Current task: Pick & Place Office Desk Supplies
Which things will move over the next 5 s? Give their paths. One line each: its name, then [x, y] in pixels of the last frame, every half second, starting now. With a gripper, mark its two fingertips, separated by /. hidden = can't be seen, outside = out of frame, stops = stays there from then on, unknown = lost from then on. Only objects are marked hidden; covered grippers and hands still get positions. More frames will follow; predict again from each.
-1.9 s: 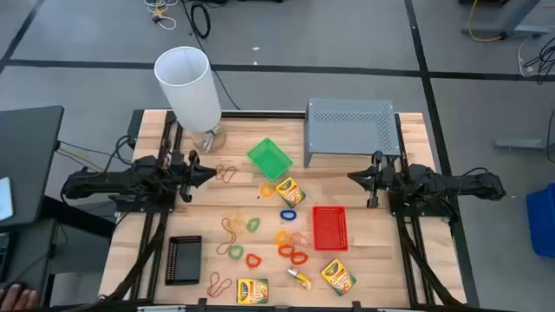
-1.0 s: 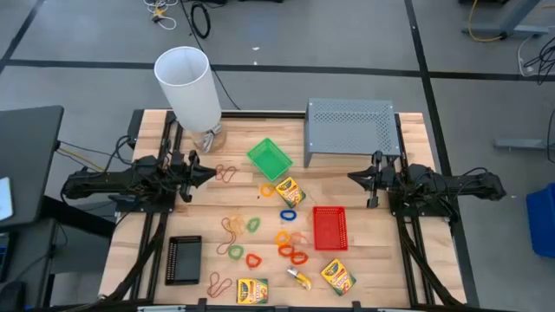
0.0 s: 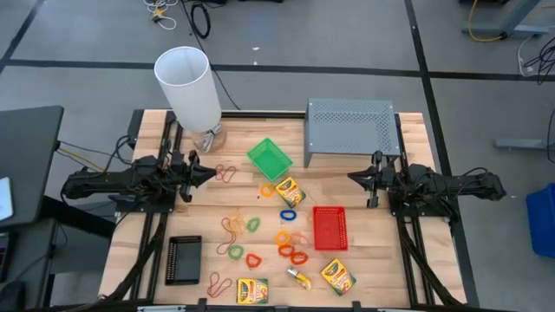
robot's right gripper: [347, 176]/[347, 174] [347, 176]/[347, 174] [349, 173]/[349, 171] [352, 170]/[352, 168] [353, 167]/[354, 165] [353, 168]/[354, 166] [354, 166]/[354, 164] [349, 170]/[350, 165] [335, 178]/[338, 166] [311, 184]/[312, 172] [304, 198]/[304, 186]

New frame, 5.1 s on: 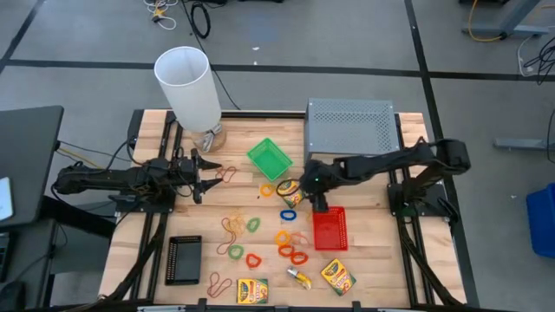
robot's right gripper: [304, 199]/[303, 187] [305, 196]/[304, 185] [304, 197]/[302, 187] [304, 197]/[303, 188] [303, 199]/[302, 199] [295, 195]/[295, 194] [297, 198]/[293, 188] [297, 199]/[294, 193] [298, 196]/[298, 196] [297, 209]/[295, 206] [299, 204]/[292, 197]

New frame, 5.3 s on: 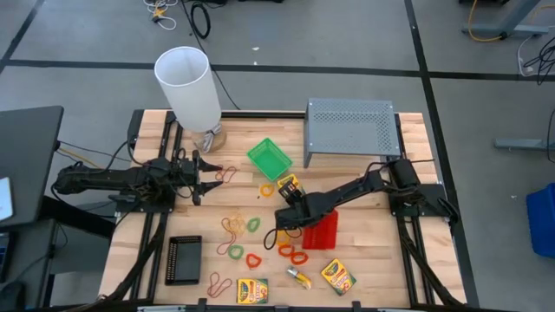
robot's right gripper: [298, 203]/[294, 198] [297, 201]/[296, 200] [298, 202]/[297, 201] [296, 202]/[296, 202] [295, 201]/[295, 201] [276, 193]/[276, 193] [259, 161]/[259, 161] [264, 153]/[264, 152] [267, 158]/[267, 152] [271, 162]/[270, 150] [271, 169]/[268, 158]

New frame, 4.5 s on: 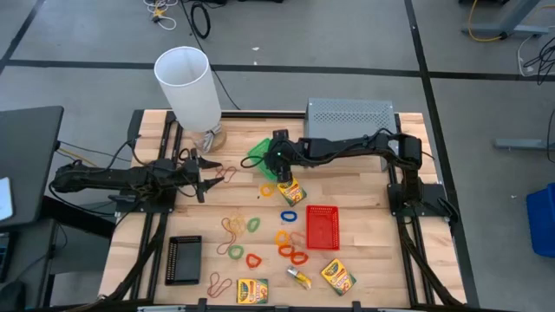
red rubber band: [225, 173] [225, 173] [225, 173] [225, 173] [228, 178] [231, 182] [233, 186] [236, 182] [238, 178] [240, 175] [238, 173]
robot's left gripper: [223, 165]/[225, 178] [222, 162]/[225, 175] [224, 167]/[228, 179] [224, 171]/[228, 183] [222, 173]/[225, 184] [227, 180]/[227, 180] [236, 184]/[236, 184] [246, 186]/[246, 186] [249, 177]/[249, 177] [235, 177]/[235, 177] [226, 181]/[226, 181]
robot's right gripper: [271, 162]/[270, 150] [271, 169]/[268, 158] [270, 194]/[266, 182] [278, 201]/[273, 190] [278, 206]/[273, 194] [278, 206]/[273, 194] [278, 209]/[273, 197] [262, 214]/[257, 202] [258, 201]/[254, 191] [260, 200]/[256, 191] [244, 194]/[241, 183]

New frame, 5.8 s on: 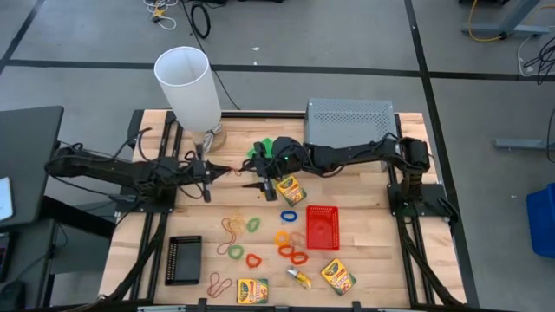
red rubber band: [235, 171] [238, 169] [239, 170] [239, 170] [239, 170] [238, 171] [244, 170] [257, 166] hidden hidden hidden
robot's left gripper: [231, 169]/[231, 169] [237, 169]/[237, 169] [237, 170]/[237, 170] [238, 172]/[238, 172] [238, 175]/[238, 176] [237, 169]/[238, 182] stops
robot's right gripper: [242, 186]/[239, 171] [241, 179]/[240, 164] [242, 177]/[241, 163] [242, 169]/[242, 164] [242, 167]/[242, 167] [243, 167]/[243, 167] [246, 168]/[246, 168] [255, 153]/[255, 153] [267, 143]/[267, 143] [267, 155]/[267, 150] [270, 166]/[270, 153]

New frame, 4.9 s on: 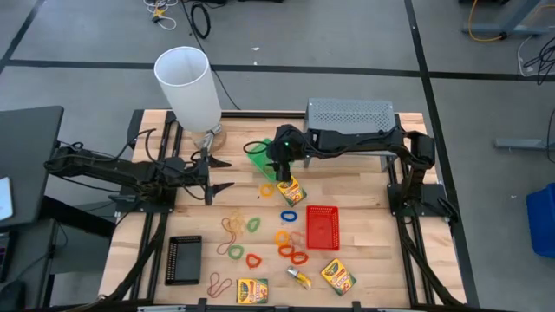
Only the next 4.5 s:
robot's left gripper: [232, 165]/[235, 183] [233, 165]/[235, 183] [233, 167]/[235, 185] [233, 167]/[235, 185] [234, 174]/[234, 192] [235, 196]/[232, 211] [238, 196]/[234, 212] [238, 197]/[235, 213] [238, 203]/[236, 218] [242, 207]/[240, 222]
robot's right gripper: [267, 165]/[268, 152] [275, 166]/[274, 153] [272, 171]/[269, 159] [269, 170]/[266, 159] [264, 176]/[261, 164] [242, 207]/[237, 195] [248, 196]/[242, 182] [267, 188]/[264, 174] [298, 181]/[300, 167] [299, 183]/[301, 170]

